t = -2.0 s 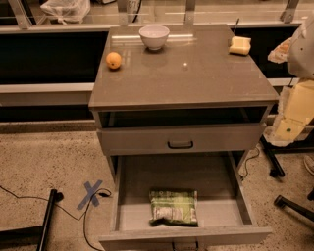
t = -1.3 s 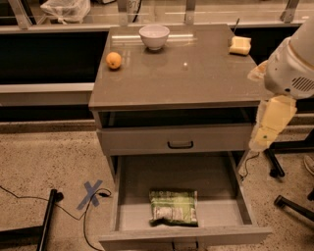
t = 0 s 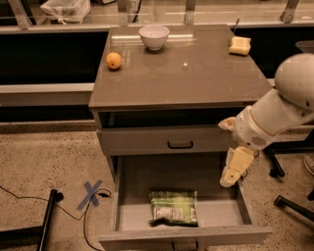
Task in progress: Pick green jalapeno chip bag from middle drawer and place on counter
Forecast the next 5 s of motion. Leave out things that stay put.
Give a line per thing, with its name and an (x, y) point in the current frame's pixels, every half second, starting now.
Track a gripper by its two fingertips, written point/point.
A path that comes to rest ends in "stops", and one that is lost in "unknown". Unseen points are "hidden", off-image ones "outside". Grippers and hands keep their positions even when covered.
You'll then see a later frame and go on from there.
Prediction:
robot gripper: (224, 184)/(219, 125) (223, 195)/(221, 134) (222, 190)/(222, 129) (211, 198)/(210, 143) (200, 206)/(198, 157) (191, 214)/(188, 169) (186, 224)/(184, 177) (183, 225)/(182, 180) (179, 220)/(179, 187) (175, 213)/(175, 193) (173, 208)/(174, 195)

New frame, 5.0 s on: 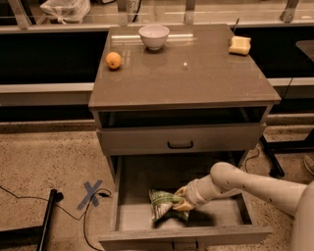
green jalapeno chip bag: (170, 205) (173, 201) (181, 197) (179, 172) (178, 146) (179, 128) (182, 125) (191, 105) (201, 78) (198, 69) (190, 70)
robot gripper: (173, 208)/(174, 195) (179, 205)/(179, 193) (188, 202)/(187, 188) (187, 176)/(187, 160) (186, 150)/(186, 132) (186, 131)/(187, 113) (189, 129)/(189, 111) (199, 109)/(200, 92) (208, 83)/(210, 68) (203, 74)/(208, 60) (196, 74)/(201, 62)

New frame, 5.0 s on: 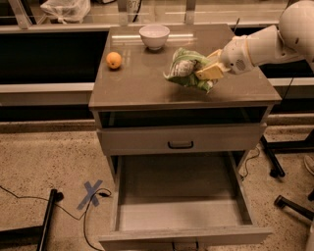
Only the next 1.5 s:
green jalapeno chip bag: (190, 70) (193, 76) (195, 81) (195, 81)
robot gripper: (196, 74)/(201, 62) (195, 78)/(200, 62) (196, 82)/(204, 46) (200, 83)/(210, 31)

